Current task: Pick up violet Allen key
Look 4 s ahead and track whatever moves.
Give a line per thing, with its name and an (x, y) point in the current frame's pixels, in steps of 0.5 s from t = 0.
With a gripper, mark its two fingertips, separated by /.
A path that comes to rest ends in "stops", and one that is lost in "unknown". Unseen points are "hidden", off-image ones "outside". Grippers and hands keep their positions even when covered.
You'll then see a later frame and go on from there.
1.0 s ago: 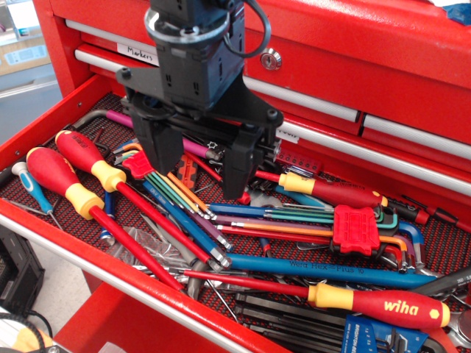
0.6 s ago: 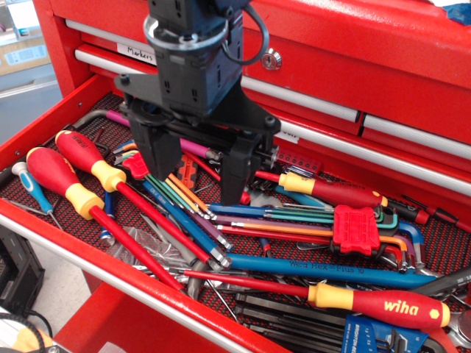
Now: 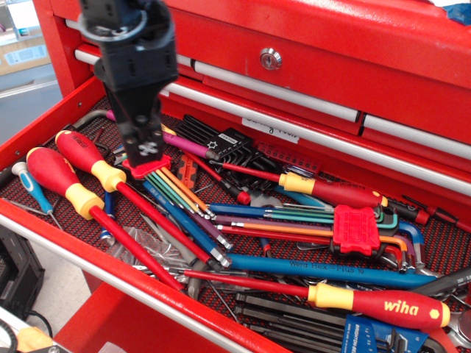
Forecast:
violet Allen key: (150, 132) (150, 132) (150, 132) (150, 132) (150, 132) (151, 132) (151, 133) (152, 137) (149, 143)
black robot gripper: (138, 135)/(148, 166) (163, 119)/(150, 155) (195, 118)/(165, 152) (201, 123)/(174, 157) (201, 127)/(178, 162) (204, 133)/(183, 163) (209, 140)/(191, 162) (211, 151)/(200, 168) (211, 155)/(202, 171)

